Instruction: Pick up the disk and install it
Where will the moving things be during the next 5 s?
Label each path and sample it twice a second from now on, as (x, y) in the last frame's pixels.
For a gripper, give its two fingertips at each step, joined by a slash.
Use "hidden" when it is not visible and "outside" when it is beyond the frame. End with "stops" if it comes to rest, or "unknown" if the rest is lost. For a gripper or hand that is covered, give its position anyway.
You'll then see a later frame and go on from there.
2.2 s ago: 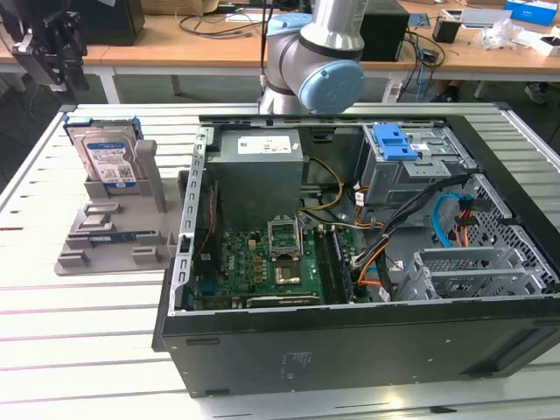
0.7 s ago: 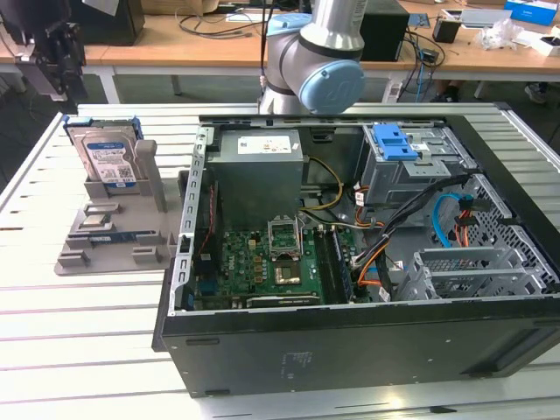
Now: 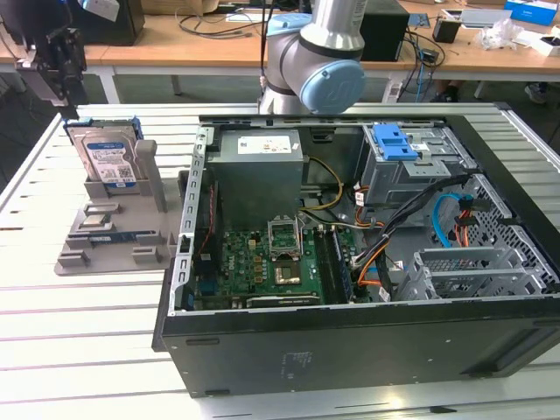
gripper: (81, 106)/(72, 119) (83, 110)/(73, 123) (85, 115)/(76, 128) (88, 121)/(79, 134) (89, 125)/(81, 138) (90, 127)/(82, 141) (94, 135)/(86, 149) (94, 140)/(88, 151) stops

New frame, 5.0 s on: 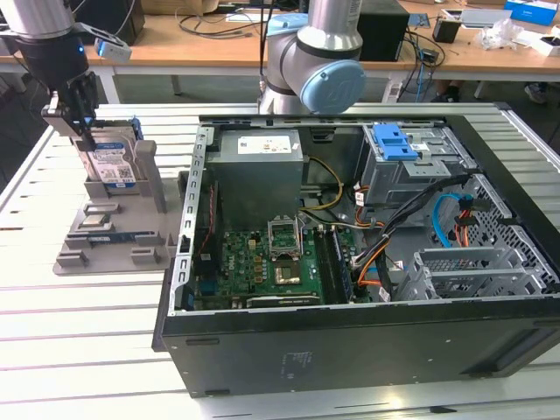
hard disk in blue caddy: (109, 157) (108, 155) (107, 152) (105, 146) (103, 141) (101, 136) (99, 129) (96, 121) (94, 115) (91, 108) (89, 101)
gripper: (94, 141)/(89, 150) (94, 141)/(89, 150) (93, 136)/(87, 146) (90, 130)/(84, 140) (87, 122)/(81, 132) (84, 116)/(78, 126) (81, 109)/(75, 118) (77, 101)/(71, 110) (74, 94)/(68, 103) (72, 87)/(65, 96) (69, 81)/(62, 90)

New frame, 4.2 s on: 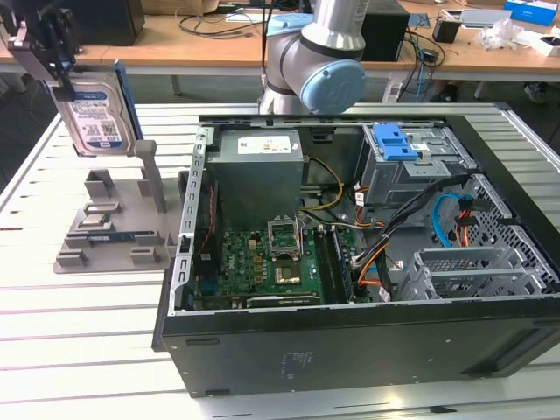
hard disk in blue caddy: (93, 112) (91, 105) (88, 98) (86, 92) (84, 84) (80, 74) (76, 61) (72, 48) (69, 38) (66, 30) (68, 26)
gripper: (73, 91)/(66, 100) (71, 84)/(63, 93) (68, 78)/(60, 87) (64, 69)/(56, 78) (60, 59)/(52, 68) (55, 49)/(47, 57) (49, 33)/(40, 41) (43, 20)/(34, 28) (38, 9)/(29, 16) outside/(23, 4) outside/(24, 4)

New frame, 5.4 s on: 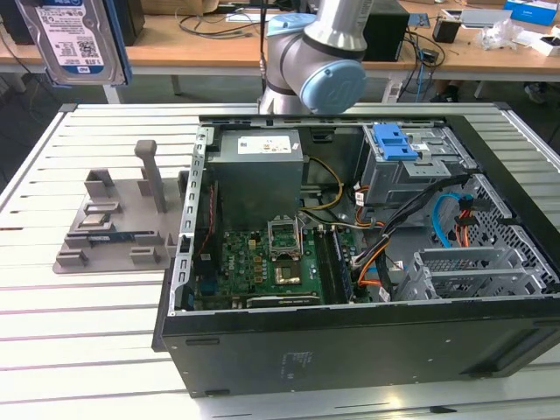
hard disk in blue caddy: (72, 26) (89, 26) (108, 26) (128, 26) (151, 26) (174, 26) (196, 26) (217, 26) (239, 26) (255, 27) (264, 29)
gripper: outside/(33, 5) outside/(53, 5) outside/(74, 6) outside/(96, 6) outside/(117, 7) (150, 0)/(145, 7) (177, 1)/(173, 8) (195, 1)/(193, 8) (216, 2)/(214, 8) (233, 2)/(232, 9) (240, 4)/(240, 11)

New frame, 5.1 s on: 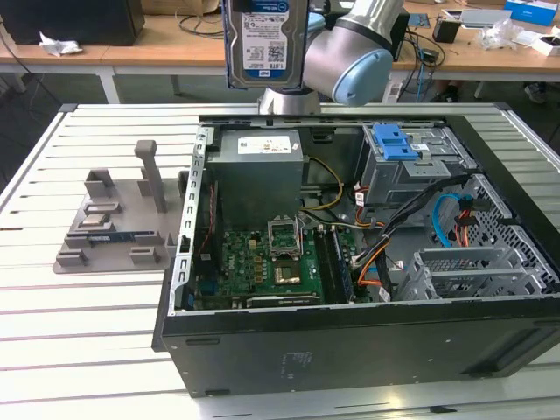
hard disk in blue caddy: (266, 30) (271, 32) (279, 34) (290, 37) (301, 39) (309, 44) (314, 50) (320, 56) (324, 61) (328, 65) (334, 72)
gripper: (241, 5)/(241, 12) (247, 7)/(247, 14) (256, 9)/(255, 17) (266, 12)/(266, 19) (277, 14)/(277, 22) (285, 17)/(286, 25) (289, 23)/(290, 31) (293, 29)/(295, 38) (298, 34)/(299, 44) (301, 38)/(303, 48) (305, 44)/(308, 54)

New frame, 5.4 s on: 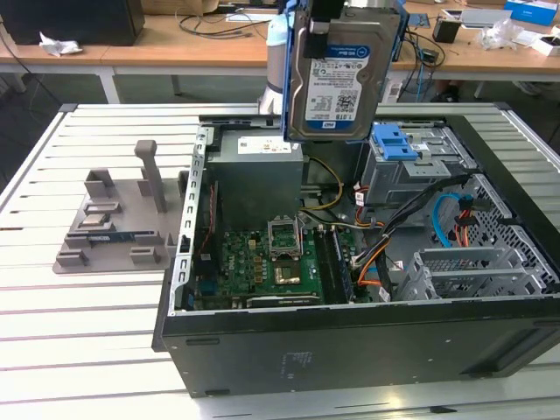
hard disk in blue caddy: (338, 76) (344, 84) (349, 91) (353, 98) (357, 104) (364, 113) (368, 120) (373, 126) (378, 134) (384, 144) (389, 154)
gripper: (309, 48)/(312, 59) (314, 54)/(317, 66) (319, 63)/(323, 76) (323, 70)/(327, 83) (326, 74)/(330, 88) (330, 81)/(335, 95) (334, 87)/(338, 102) (338, 93)/(343, 109) (341, 100)/(347, 117) (346, 108)/(352, 126) (350, 117)/(357, 136)

